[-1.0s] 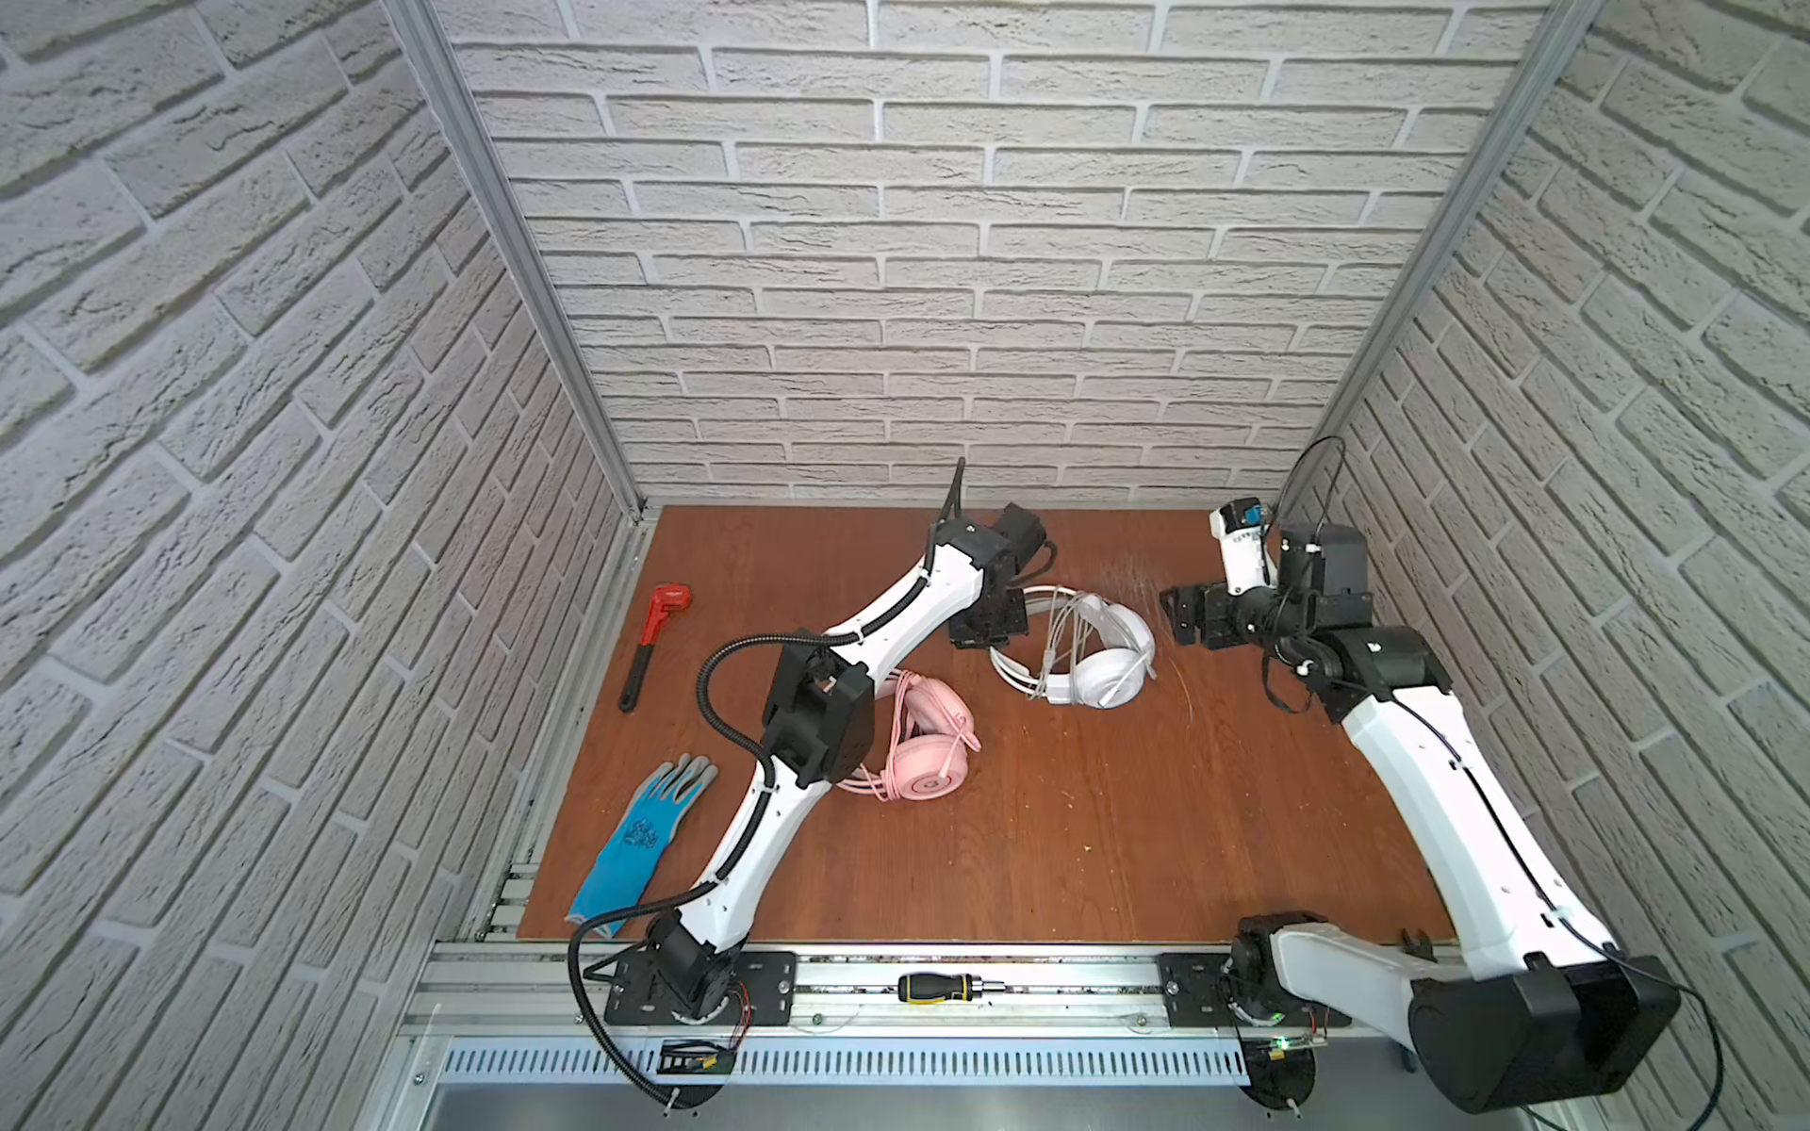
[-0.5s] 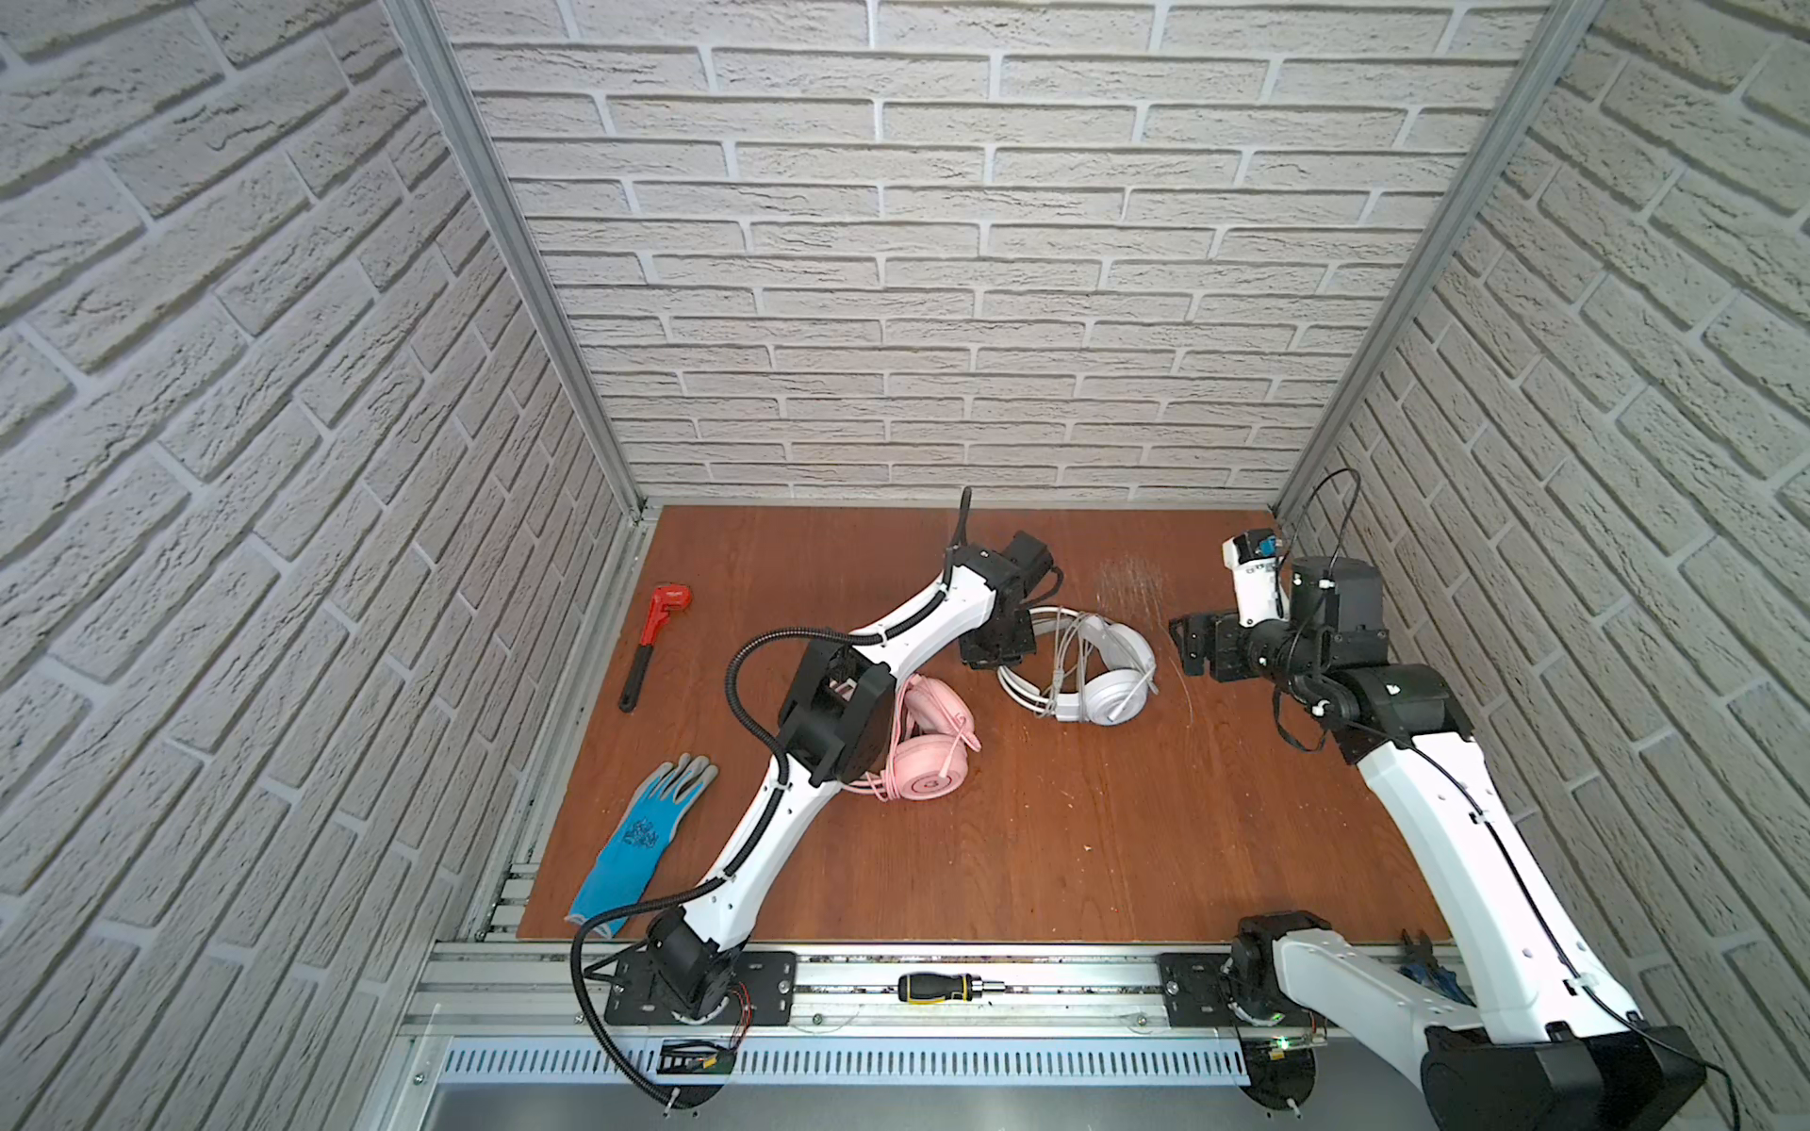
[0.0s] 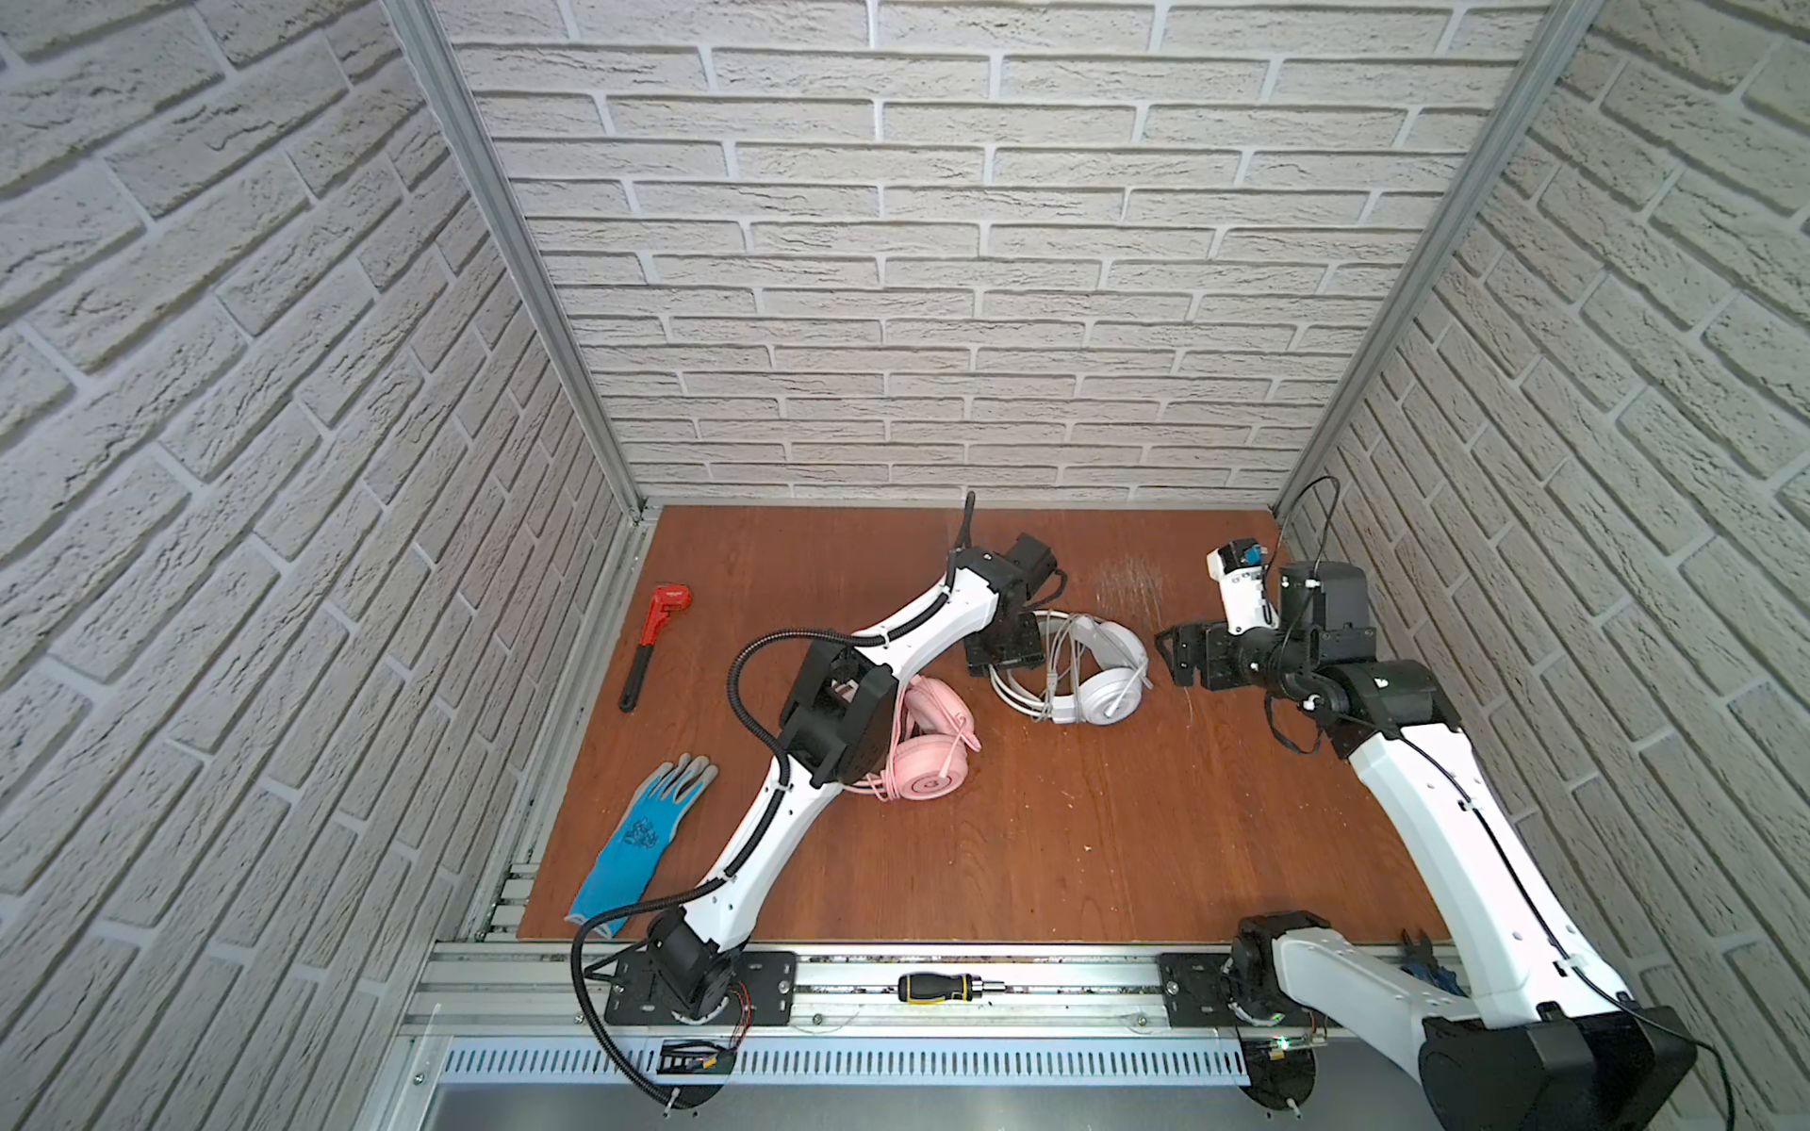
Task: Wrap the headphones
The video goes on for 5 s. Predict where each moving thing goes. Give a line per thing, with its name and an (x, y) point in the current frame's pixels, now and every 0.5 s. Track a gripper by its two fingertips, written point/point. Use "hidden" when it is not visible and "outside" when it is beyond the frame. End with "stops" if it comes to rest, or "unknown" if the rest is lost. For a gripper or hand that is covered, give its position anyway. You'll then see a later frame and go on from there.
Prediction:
pink headphones: (896, 732) (896, 732) (896, 732) (896, 732) (896, 731) (893, 725) (886, 700) (878, 676) stops
robot's left gripper: (992, 675)/(1031, 668) (961, 615)/(1022, 609) (832, 638)/(898, 633) (786, 721)/(844, 710) (798, 735)/(837, 728) (810, 716)/(832, 712) (807, 684)/(828, 681) (798, 663)/(819, 660) (775, 627)/(828, 620) (678, 597)/(753, 582) (626, 692)/(700, 666)
robot's right gripper: (1158, 639)/(1226, 630) (1150, 657)/(1216, 649) (1122, 686)/(1180, 667) (1081, 732)/(1129, 698) (1074, 736)/(1123, 699) (1080, 732)/(1133, 696) (1089, 724)/(1147, 694) (1108, 702)/(1169, 685) (1147, 674)/(1216, 671) (1225, 682)/(1298, 711) (1220, 672)/(1289, 701)

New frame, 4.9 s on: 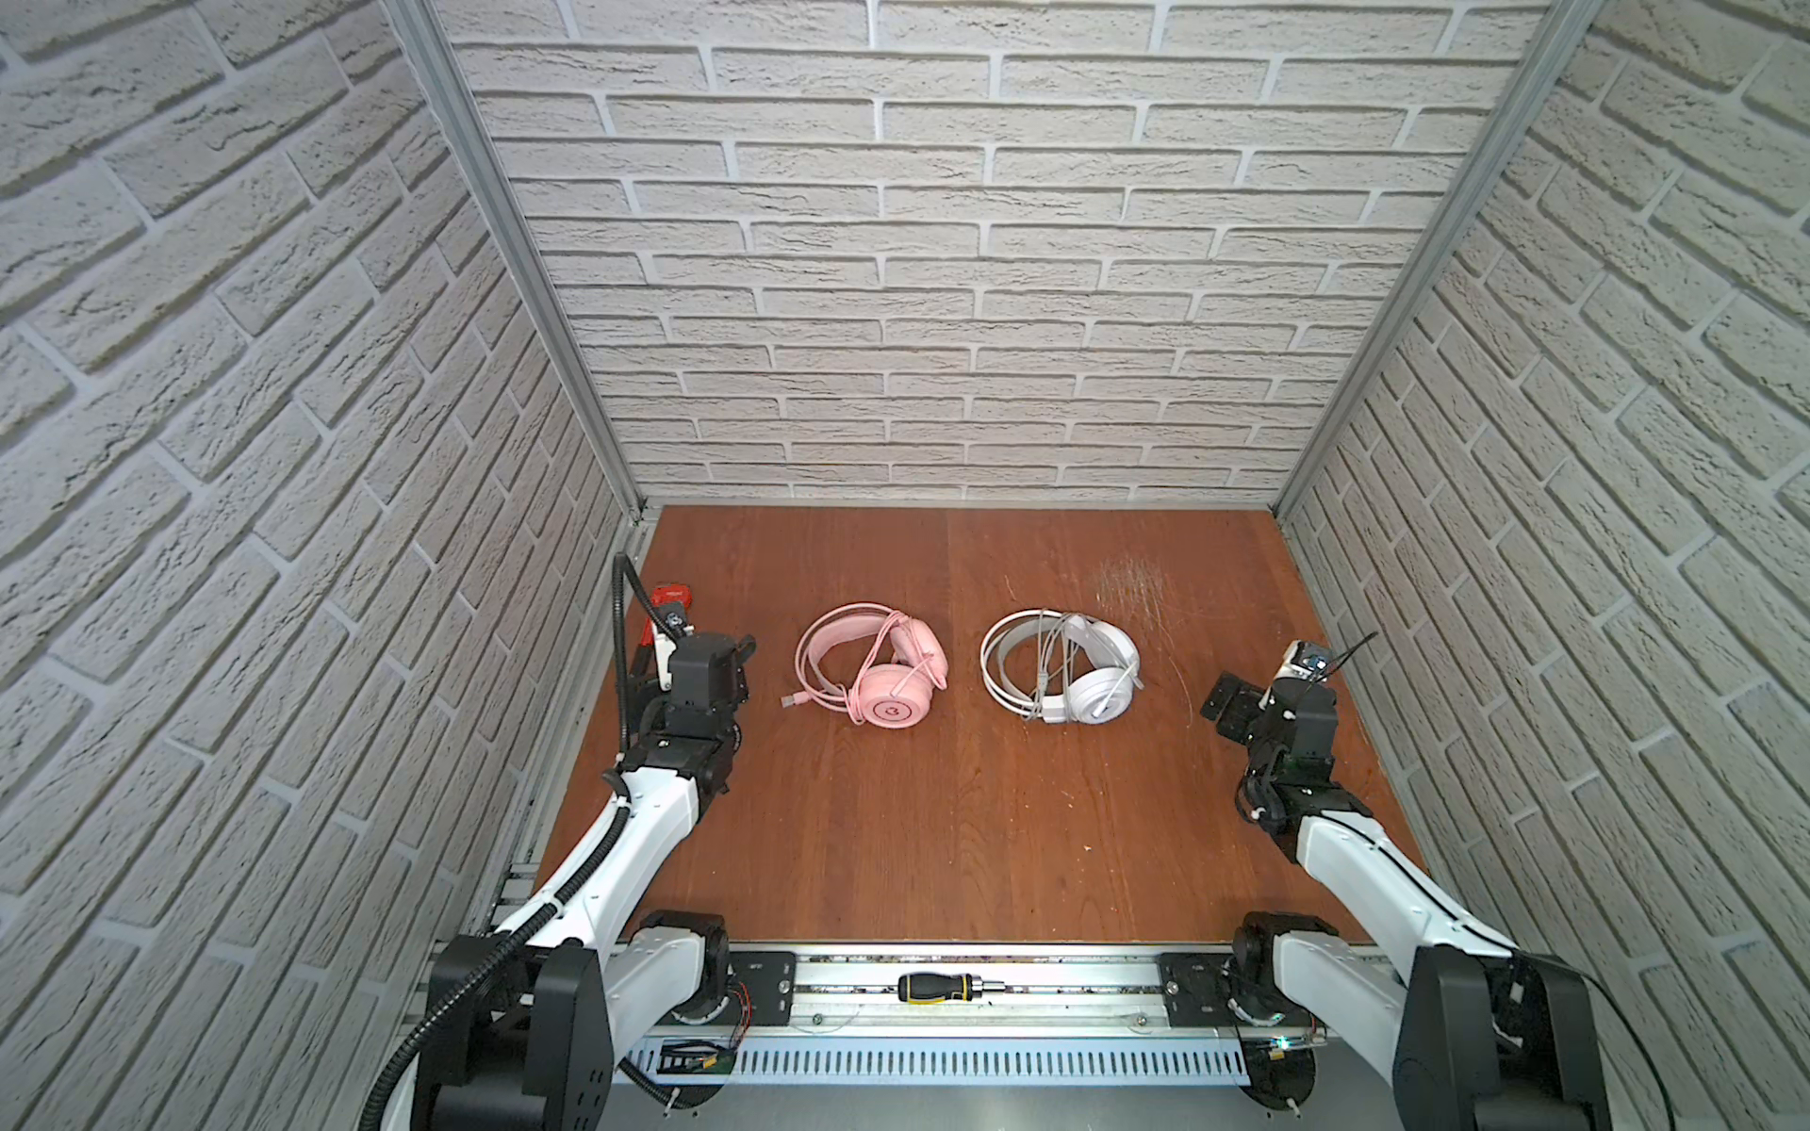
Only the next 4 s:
robot's right gripper: (1224, 676)/(1294, 706) (1196, 665)/(1261, 687) (1168, 657)/(1233, 668) (1155, 662)/(1222, 668) (1146, 659)/(1211, 661) (1134, 655)/(1197, 651) (1131, 657)/(1194, 651) (1143, 662)/(1209, 662) (1144, 661)/(1210, 661)

